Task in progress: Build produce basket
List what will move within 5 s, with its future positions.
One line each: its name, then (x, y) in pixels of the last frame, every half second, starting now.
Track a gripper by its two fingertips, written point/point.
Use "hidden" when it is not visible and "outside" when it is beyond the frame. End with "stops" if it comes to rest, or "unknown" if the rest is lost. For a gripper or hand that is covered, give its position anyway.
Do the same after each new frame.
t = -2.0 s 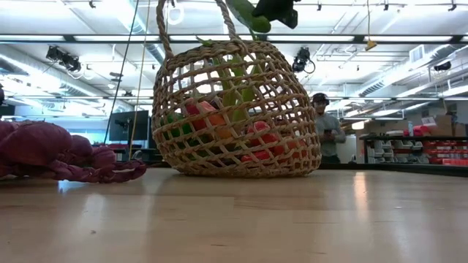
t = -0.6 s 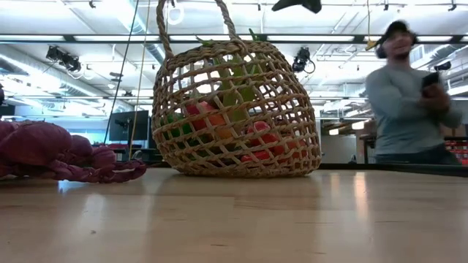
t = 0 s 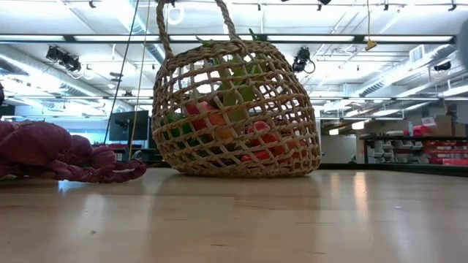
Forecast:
robot's left gripper: outside outside (100, 45)/(131, 18) (64, 69)/(96, 62) (60, 106)/(93, 101) (45, 126)/(81, 126) (30, 146)/(70, 145) (30, 152)/(71, 150) (35, 152)/(78, 149) (33, 152)/(77, 149) (20, 157)/(66, 161)
robot's right gripper: outside outside outside outside outside outside outside outside/(302, 2) outside/(303, 5) stops

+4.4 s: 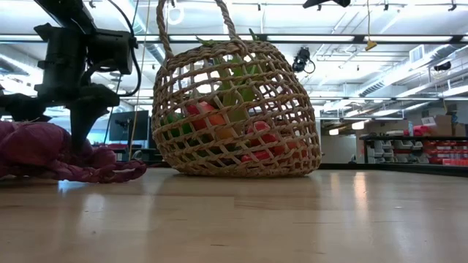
braid of red onions: (56, 153) (60, 152) (65, 151) (69, 150) (67, 45) (118, 9) (161, 3) (192, 16) (201, 26) (210, 36) (212, 55)
robot's left gripper: (34, 152)/(77, 149) (22, 155)/(68, 157) (24, 167)/(69, 173) (40, 161)/(67, 162) (62, 91)/(81, 85) (105, 13)/outside (163, 7)/outside (185, 48)/(197, 39) (195, 64)/(208, 56) (188, 68)/(208, 58) (188, 44)/(212, 28)
robot's right gripper: outside/(303, 6) outside/(303, 7) outside/(302, 5) outside/(302, 8) (298, 0)/(303, 13) (298, 0)/(303, 13) outside/(303, 12) outside/(302, 11) outside/(302, 11) outside/(301, 10) (300, 1)/(304, 13)

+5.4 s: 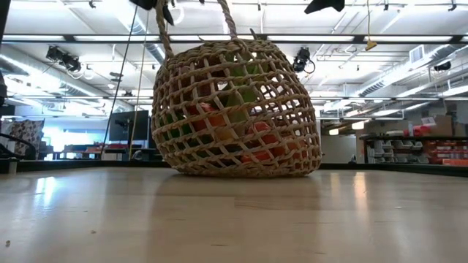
robot's left gripper: (173, 26)/(202, 5) outside outside outside (45, 39)/outside outside outside outside outside (8, 105)/outside outside
robot's right gripper: outside/(304, 11) (305, 3)/(306, 14) (305, 1)/(308, 15) (309, 3)/(313, 18) (311, 1)/(313, 16) (318, 4)/(318, 19) (321, 2)/(322, 18) (324, 1)/(325, 17) (325, 0)/(327, 17) (333, 5)/(335, 21) (332, 6)/(335, 22)

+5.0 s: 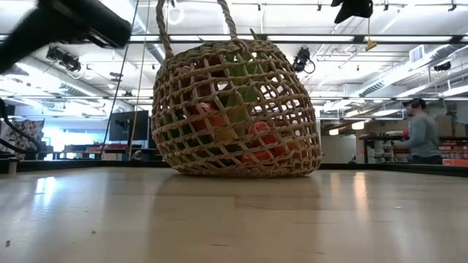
woven basket: (236, 107) (236, 107) (232, 97) (228, 89) (223, 82) (232, 80) (255, 84) (261, 86) stops
green vegetable: (241, 83) (241, 83) (245, 79) (247, 70) (247, 54) (265, 50) (307, 63) (321, 63) stops
braid of red onions: (208, 77) (208, 77) (205, 75) (203, 70) (201, 63) (203, 63) (223, 64) (229, 63) stops
robot's left gripper: outside (13, 80)/outside (152, 44)/(125, 16) outside outside outside outside outside outside outside outside
robot's right gripper: (332, 6)/(335, 22) (332, 1)/(337, 19) (335, 2)/(338, 19) (335, 1)/(336, 17) (338, 1)/(338, 18) (338, 1)/(339, 18) outside/(341, 17) (341, 0)/(342, 18) outside/(344, 15) outside/(345, 11) outside/(345, 5)

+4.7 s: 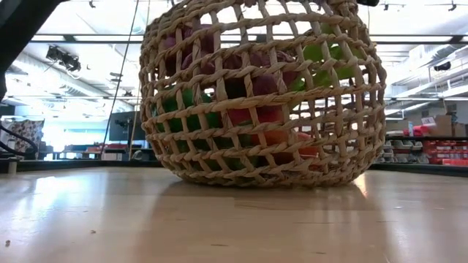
robot's right gripper: outside/(341, 8) outside/(346, 5) outside/(354, 8) outside/(355, 9) outside/(354, 1) outside/(354, 0) outside outside stops

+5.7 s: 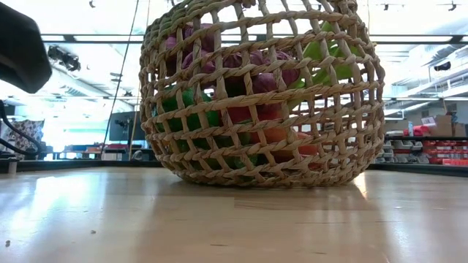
orange oblong vegetable: hidden hidden hidden (20, 62) hidden hidden hidden (263, 19) (266, 64) hidden hidden
robot's left gripper: outside outside outside outside outside outside (268, 17)/outside (256, 30)/(263, 5) (242, 50)/(247, 25) (245, 11)/outside outside
robot's right gripper: outside outside outside outside outside outside outside outside outside/(320, 12) outside/(322, 25) (302, 20)/(307, 44)

